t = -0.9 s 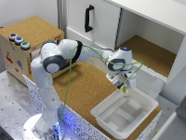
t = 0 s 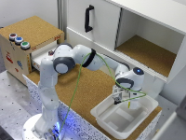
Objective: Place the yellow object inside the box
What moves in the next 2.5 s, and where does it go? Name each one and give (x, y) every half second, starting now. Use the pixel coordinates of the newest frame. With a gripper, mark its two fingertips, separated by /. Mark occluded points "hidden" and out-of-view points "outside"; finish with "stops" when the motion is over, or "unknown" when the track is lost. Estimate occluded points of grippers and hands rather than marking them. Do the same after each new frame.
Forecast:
small yellow block: (128, 105) (129, 106) (129, 108) stops
gripper: (131, 105)/(135, 103) (130, 106)/(135, 105) (129, 107)/(134, 107) (128, 106)/(135, 107) (127, 102)/(139, 102) (124, 93)/(136, 91)

